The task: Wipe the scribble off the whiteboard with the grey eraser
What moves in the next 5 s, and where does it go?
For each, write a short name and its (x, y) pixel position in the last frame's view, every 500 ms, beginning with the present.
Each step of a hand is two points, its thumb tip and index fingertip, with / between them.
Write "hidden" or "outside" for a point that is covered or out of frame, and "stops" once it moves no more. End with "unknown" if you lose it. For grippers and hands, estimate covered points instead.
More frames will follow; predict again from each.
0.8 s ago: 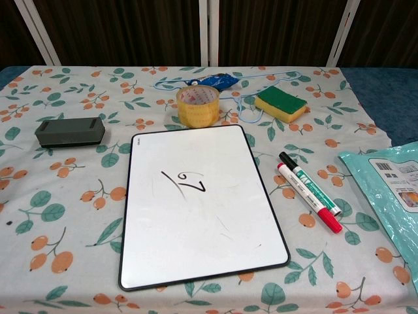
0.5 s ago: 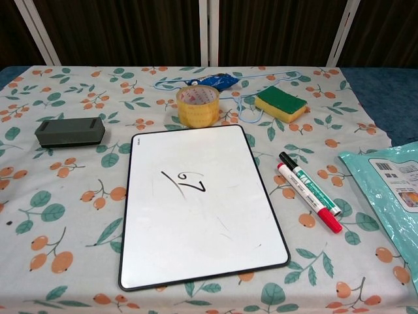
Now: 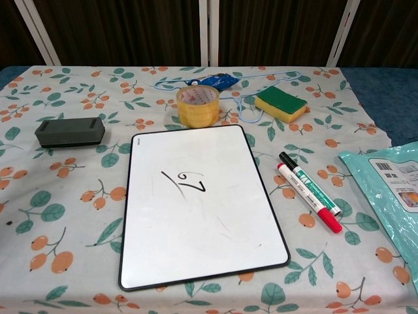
grey whiteboard eraser: (70, 132) (70, 132) (70, 132) (69, 133) (69, 134) (70, 133) (84, 137) (118, 163) (162, 201) (179, 200) (182, 185)
five-fingered robot hand: outside (81, 144)/(106, 96) (80, 145)/(101, 106) (79, 145)/(93, 116) (79, 143)/(89, 120) (83, 138)/(88, 118) (98, 143)/(104, 121) (130, 172)/(140, 144) (175, 215)/(186, 183) (195, 215)/(203, 184) (199, 200)/(204, 169)

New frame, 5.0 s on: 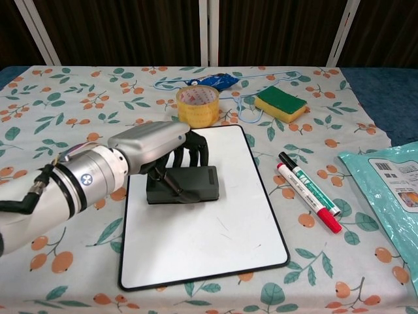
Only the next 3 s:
grey whiteboard eraser: (182, 185) (160, 157) (126, 122) (82, 120) (62, 142) stops
five-fingered robot hand: (199, 200)/(204, 169) (176, 167)/(179, 141) (143, 130)/(144, 105) (98, 126)/(100, 101) (71, 150)/(81, 124) (65, 143)/(80, 84) outside

